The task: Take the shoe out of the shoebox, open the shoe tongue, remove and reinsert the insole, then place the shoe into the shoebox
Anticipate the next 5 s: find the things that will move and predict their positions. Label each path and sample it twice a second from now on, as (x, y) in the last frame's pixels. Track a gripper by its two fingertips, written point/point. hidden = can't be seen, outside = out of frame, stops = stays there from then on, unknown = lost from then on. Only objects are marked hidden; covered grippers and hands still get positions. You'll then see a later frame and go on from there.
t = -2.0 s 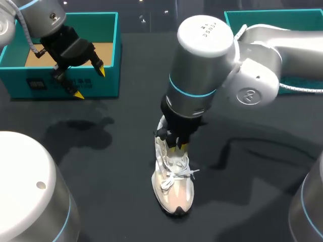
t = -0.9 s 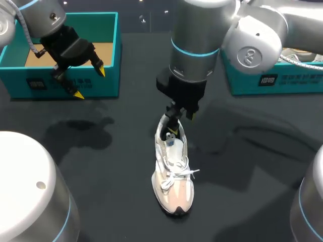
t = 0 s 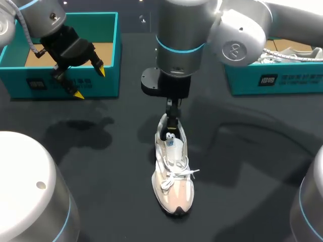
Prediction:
white and pink sneaker: (173, 166) (173, 166) (173, 166) (173, 166) (173, 166) (172, 164) (185, 135) (197, 110) (203, 103) (255, 51) (299, 28)
robot's right gripper: (171, 130)/(174, 106) (171, 130)/(170, 108) (168, 132)/(167, 114) (167, 135)/(166, 119) (167, 132)/(167, 125) (168, 127)/(168, 123) (182, 98)/(182, 93) (195, 69)/(195, 64) (206, 62)/(206, 57) (246, 20)/(245, 15) (287, 1)/outside

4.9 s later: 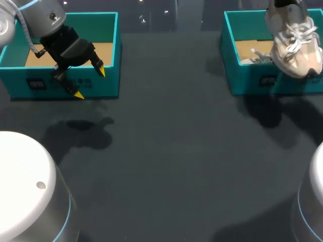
white and pink sneaker: (294, 30) (319, 21) (321, 16) (311, 11) (301, 5) (295, 4) (286, 7) (284, 15) (282, 21) (279, 26) (277, 31)
robot's right gripper: (280, 3)/outside outside outside outside outside outside outside outside (321, 18)/outside (314, 20)/(319, 19) (312, 26)/(317, 25)

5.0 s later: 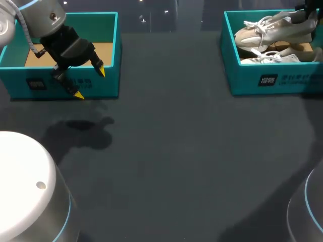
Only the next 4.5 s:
white and pink sneaker: (277, 31) (275, 35) (274, 39) stops
robot's left gripper: (101, 78)/(83, 98) (101, 78)/(83, 98) (101, 78)/(83, 98) (101, 78)/(83, 98) (101, 78)/(83, 98) (101, 78)/(83, 98) (95, 65)/(82, 87) (64, 48)/(61, 70) (57, 50)/(63, 71) (35, 47)/(53, 63)
robot's right gripper: (312, 26)/(317, 25) (307, 30)/(312, 29) (305, 35)/(310, 34) (304, 40)/(308, 39) (299, 38)/(313, 35) (295, 29)/(317, 25) (292, 20)/(315, 16) (292, 19)/(317, 14) (292, 20)/(318, 17) (290, 27)/(317, 25)

